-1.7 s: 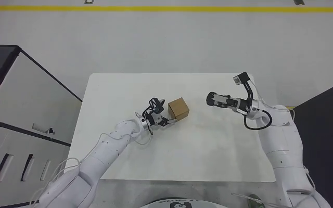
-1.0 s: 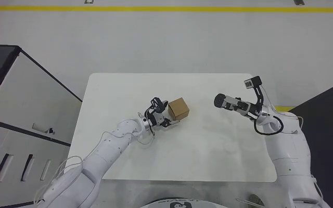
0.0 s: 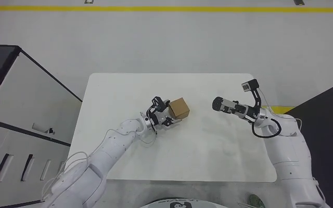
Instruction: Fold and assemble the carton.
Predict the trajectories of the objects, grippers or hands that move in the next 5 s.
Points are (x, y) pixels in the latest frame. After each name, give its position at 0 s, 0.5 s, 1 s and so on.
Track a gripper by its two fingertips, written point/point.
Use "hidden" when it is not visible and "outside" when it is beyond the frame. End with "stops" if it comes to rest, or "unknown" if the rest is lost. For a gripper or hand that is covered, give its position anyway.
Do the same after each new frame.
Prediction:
brown cardboard carton: (179, 109) (178, 107) (177, 106) (176, 105) (175, 107) (174, 111) (173, 110) (172, 108) (171, 105) (165, 98) (156, 89)
robot's left gripper: (168, 101)/(182, 121) (171, 102)/(182, 118) (170, 101)/(179, 115) (171, 101)/(179, 115) (165, 101)/(173, 118) (167, 104)/(174, 123) (167, 104)/(174, 123) (167, 100)/(175, 121) (162, 92)/(171, 121) (153, 80)/(162, 112) (147, 71)/(156, 107)
robot's right gripper: (222, 102)/(213, 103) (222, 101)/(213, 103) (220, 97)/(212, 100) (220, 96)/(212, 99) (230, 97)/(222, 101) (228, 100)/(220, 104) stops

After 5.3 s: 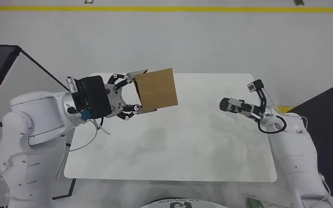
brown cardboard carton: (156, 89) (163, 93) (171, 97) (174, 90) (168, 86) (164, 81) (160, 74) (160, 80) (160, 85) (163, 94) (147, 104)
robot's left gripper: (147, 71)/(156, 107) (155, 78)/(163, 114) (162, 82)/(170, 114) (165, 79)/(172, 102) (162, 85)/(160, 85) (164, 92)/(151, 71) (162, 89)/(143, 61) (163, 97)/(146, 64) (163, 100)/(145, 69) (166, 109)/(150, 85) (154, 115)/(123, 90)

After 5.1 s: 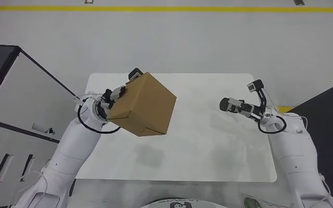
brown cardboard carton: (143, 106) (127, 102) (135, 94) (143, 86) (155, 85) (166, 83) (173, 80) (175, 73) (160, 70) (156, 71) (151, 72)
robot's left gripper: (156, 117)/(125, 92) (146, 117)/(110, 89) (146, 114)/(111, 87) (157, 95)/(124, 78) (173, 85)/(149, 83) (172, 77)/(155, 88) (169, 65)/(173, 93) (167, 60)/(173, 90) (151, 56)/(162, 86) (147, 58)/(159, 84) (141, 73)/(152, 82)

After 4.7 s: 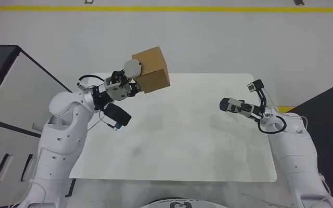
brown cardboard carton: (151, 70) (151, 74) (151, 79) (153, 86) (154, 92) (150, 93) (147, 94) (148, 93) (156, 90) (163, 87) (164, 96)
robot's left gripper: (141, 65)/(153, 83) (142, 74)/(153, 82) (148, 90)/(153, 82) (147, 97)/(150, 79) (152, 111)/(153, 84) (145, 115)/(147, 84) (143, 111)/(147, 91) (143, 97)/(147, 89) (154, 84)/(154, 92) (159, 78)/(158, 97) (161, 85)/(160, 106)

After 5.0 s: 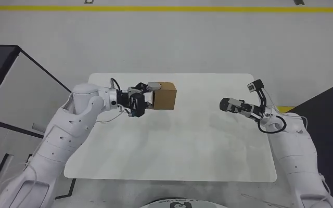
brown cardboard carton: (164, 96) (166, 101) (169, 106) (172, 110) (175, 114) (176, 118) (177, 120) (178, 121) stops
robot's left gripper: (161, 85)/(160, 106) (162, 90)/(162, 111) (166, 100)/(169, 118) (169, 103)/(171, 121) (170, 105)/(173, 123) (171, 109)/(174, 127) (174, 112)/(176, 129) (176, 113)/(178, 130) (176, 114)/(178, 130) (175, 113)/(177, 132) (170, 108)/(173, 134)

